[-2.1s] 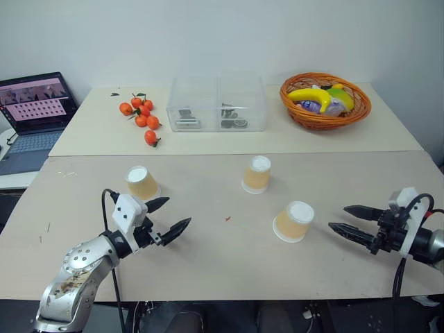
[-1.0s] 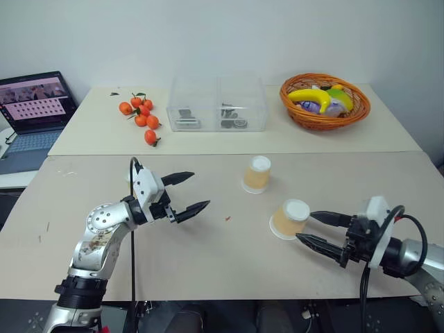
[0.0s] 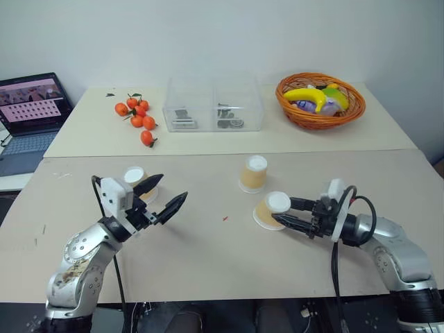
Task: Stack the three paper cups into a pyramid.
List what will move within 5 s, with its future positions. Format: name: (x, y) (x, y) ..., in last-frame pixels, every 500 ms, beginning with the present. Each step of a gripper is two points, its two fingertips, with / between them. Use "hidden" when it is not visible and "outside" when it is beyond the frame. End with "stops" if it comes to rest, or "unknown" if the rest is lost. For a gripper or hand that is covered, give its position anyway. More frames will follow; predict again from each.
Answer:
tan paper cup: (271, 211) (233, 204) (199, 202) (191, 202) (196, 201) (196, 201) (194, 201) (192, 201) (190, 202) stops
tan paper cup: (253, 174) (251, 174) (250, 174) (250, 174) (252, 174) (250, 174) (247, 173) (243, 173) (237, 173) (239, 178) (236, 200)
tan paper cup: (141, 185) (137, 186) (135, 187) (135, 187) (136, 186) (135, 186) (132, 188) (131, 188) (128, 189) stops
left gripper: (164, 175)/(188, 192) (146, 196)/(171, 207) (132, 211)/(159, 217) (128, 210)/(156, 215) (137, 202)/(164, 209) (156, 201)/(179, 214) (165, 203)/(187, 224) (156, 198)/(179, 217) (147, 195)/(172, 212) (146, 201)/(171, 215) (145, 201)/(170, 215)
right gripper: (284, 201)/(271, 215) (245, 193)/(235, 210) (208, 189)/(201, 209) (197, 185)/(190, 205) (221, 181)/(214, 202) (268, 182)/(259, 200) (278, 170)/(265, 185) (257, 161)/(244, 177) (244, 156)/(232, 172) (245, 162)/(234, 179) (240, 182)/(233, 202)

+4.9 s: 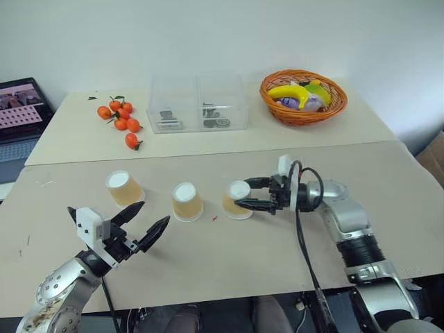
tan paper cup: (237, 200) (230, 199) (223, 197) stops
tan paper cup: (126, 189) (126, 189) (126, 189) (126, 189) (126, 189) (130, 188) (130, 188) (132, 185) (132, 184) (136, 185) (178, 142)
left gripper: (145, 202)/(170, 216) (145, 200)/(170, 213) (144, 197)/(170, 211) (146, 193)/(171, 205) (116, 203)/(143, 209) (94, 211)/(125, 212) (97, 188)/(128, 192) (107, 182)/(135, 187) (116, 165)/(144, 171) (128, 164)/(148, 168) (171, 114)/(194, 127)
right gripper: (241, 182)/(234, 202) (236, 182)/(228, 202) (232, 181)/(222, 202) (239, 185)/(232, 206) (282, 188)/(274, 207) (269, 185)/(263, 205) (264, 175)/(259, 200) (253, 164)/(248, 192) (253, 164)/(248, 191) (256, 164)/(250, 191) (256, 164)/(250, 191)

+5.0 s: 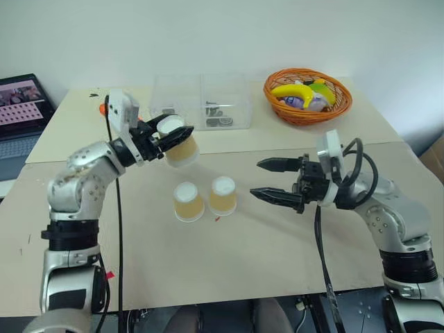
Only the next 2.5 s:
tan paper cup: (178, 142) (198, 154) (200, 173) stops
left gripper: (171, 114)/(194, 127) (204, 125)/(216, 143) (210, 147)/(218, 166) (194, 135)/(207, 152) (173, 119)/(192, 134) (138, 136)/(163, 142)
right gripper: (256, 164)/(250, 191) (259, 166)/(250, 193) (259, 168)/(251, 194) (261, 168)/(253, 193) (263, 168)/(255, 193) (278, 165)/(266, 186)

